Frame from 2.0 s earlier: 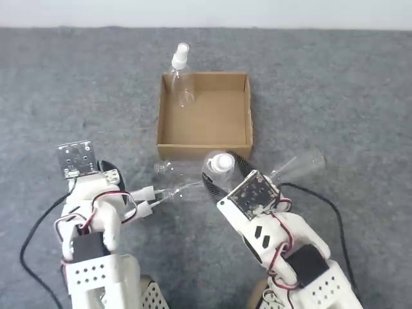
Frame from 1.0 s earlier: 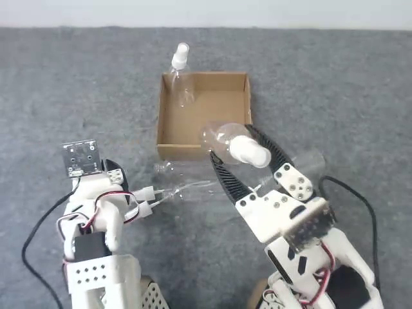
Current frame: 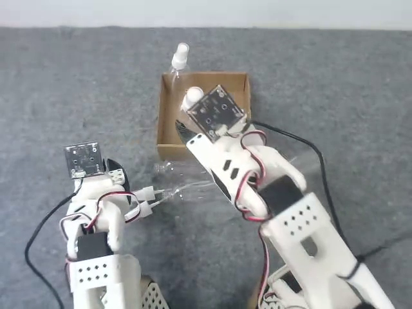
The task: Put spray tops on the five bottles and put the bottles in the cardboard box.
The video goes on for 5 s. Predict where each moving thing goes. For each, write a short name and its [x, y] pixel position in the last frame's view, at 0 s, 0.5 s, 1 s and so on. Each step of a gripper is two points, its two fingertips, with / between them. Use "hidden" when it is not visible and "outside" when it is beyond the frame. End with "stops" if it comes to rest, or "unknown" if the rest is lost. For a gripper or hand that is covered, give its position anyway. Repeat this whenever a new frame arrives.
clear bottle with white spray top: [194, 109] [181, 101] [174, 99] [172, 96] [172, 92] [172, 92] [176, 94] [180, 96] [183, 98] stops
right gripper: [176, 120]/[207, 98] [167, 114]/[196, 94] [160, 109]/[187, 91] [158, 105]/[183, 89] [160, 102]/[184, 87] [160, 101]/[184, 87] [165, 105]/[189, 90] [170, 109]/[194, 94] [173, 115]/[198, 98] [177, 122]/[202, 103] [179, 126]/[205, 106]

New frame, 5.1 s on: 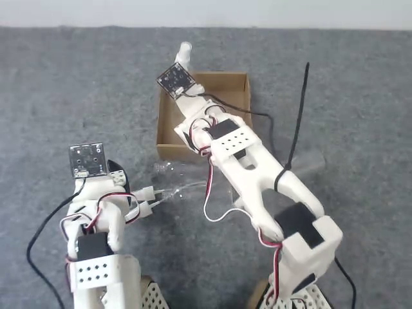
right gripper: [180, 126]/[205, 107] [182, 127]/[208, 109] [185, 129]/[212, 111] [185, 130]/[213, 110] [181, 127]/[210, 106] [184, 144]/[213, 122] [188, 157]/[217, 134] [191, 173]/[215, 149] [190, 199]/[207, 173] [191, 206]/[204, 178] [197, 207]/[207, 181]

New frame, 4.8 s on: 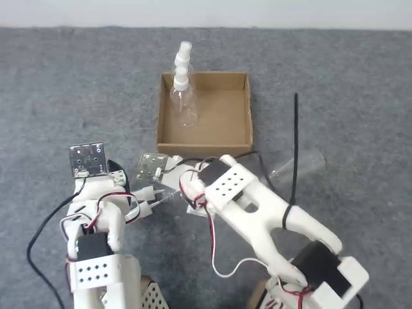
clear plastic bottle: [198, 191] [204, 195] [221, 196] [239, 207] hidden hidden hidden hidden hidden hidden [226, 205]
right gripper: [193, 205]/[205, 179] [203, 209]/[210, 183] [219, 209]/[227, 184] [229, 222]/[240, 195] [227, 229]/[239, 203] [222, 233]/[236, 208] [218, 231]/[231, 207] [213, 229]/[226, 205] [212, 229]/[227, 204] [213, 226]/[231, 200] [206, 212]/[231, 188]

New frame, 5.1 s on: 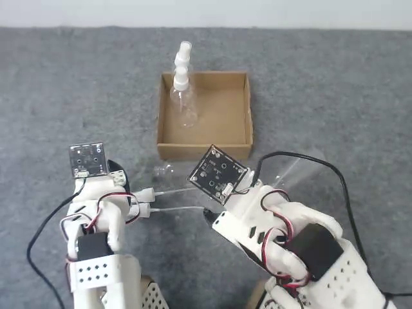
clear plastic bottle: [223, 202] [236, 180] [256, 153] [257, 151] [261, 150] [264, 148] stops
white spray top with tube: [156, 210] [156, 210] [156, 210] [156, 210] [156, 210] [156, 210] [156, 210] [161, 230] [166, 249] stops
left gripper: [105, 161]/[109, 160] [105, 161]/[109, 160] [104, 162]/[109, 161] [107, 178]/[115, 176] [111, 185]/[122, 181] [115, 192]/[129, 186] [120, 199]/[141, 192] [121, 198]/[142, 191] [121, 195]/[141, 187] [119, 191]/[140, 180] [119, 195]/[141, 183]
right gripper: [204, 209]/[230, 186] [218, 185]/[247, 165] [241, 163]/[273, 149] [241, 161]/[274, 148] [245, 159]/[276, 148] [248, 158]/[279, 149] stops

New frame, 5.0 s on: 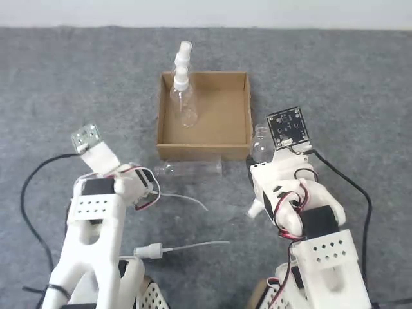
clear plastic bottle: [264, 148] [264, 148] [263, 148] [263, 148] [263, 148] [261, 150] [261, 151] [261, 151] [260, 151] [256, 153] [254, 154]
white spray top with tube: [156, 193] hidden [146, 202] [146, 202] [146, 202] [148, 200] [145, 186] [133, 164] [122, 145] [121, 140] [121, 139]
left gripper: [119, 195]/[141, 183] [122, 198]/[141, 185] [126, 194]/[144, 182] [127, 193]/[143, 182] [128, 191]/[143, 182] [133, 187]/[143, 181] [128, 169]/[137, 163] [114, 146]/[123, 139] [100, 127]/[111, 119] [97, 126]/[107, 118] [95, 129]/[105, 119]
right gripper: [248, 158]/[279, 149] [248, 157]/[279, 148] [248, 157]/[279, 148] [248, 157]/[279, 148] [248, 157]/[279, 148] [246, 159]/[277, 149] [245, 160]/[276, 150] [245, 160]/[276, 150] [244, 161]/[275, 150] [240, 162]/[271, 150] [238, 163]/[269, 150]

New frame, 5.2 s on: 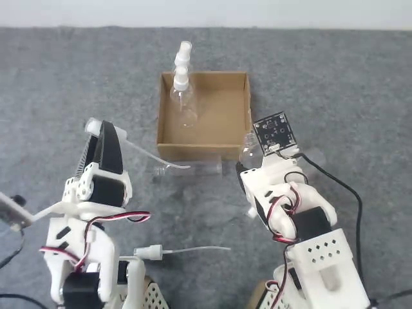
clear plastic bottle: [253, 154] [248, 160] [238, 167] [225, 173] [219, 176] [216, 176] [214, 177] [212, 180] stops
white spray top with tube: [122, 139] [122, 139] [122, 138] [117, 136] [118, 138] [121, 141] [129, 143] [147, 147] [166, 156] [177, 161] [186, 165]
left gripper: [94, 131]/[104, 121] [94, 131]/[104, 121] [92, 130]/[102, 120] [86, 131]/[95, 118] [87, 132]/[96, 120] [89, 134]/[99, 122] [100, 135]/[109, 123] [120, 136]/[130, 126] [141, 141]/[154, 132] [155, 144]/[168, 138] [167, 148]/[181, 144]
right gripper: [238, 163]/[268, 150] [233, 168]/[263, 154] [223, 175]/[251, 157] [212, 184]/[237, 164] [207, 188]/[228, 162] [205, 189]/[223, 160] [202, 189]/[220, 161] [198, 191]/[216, 164] [197, 192]/[214, 164] stops

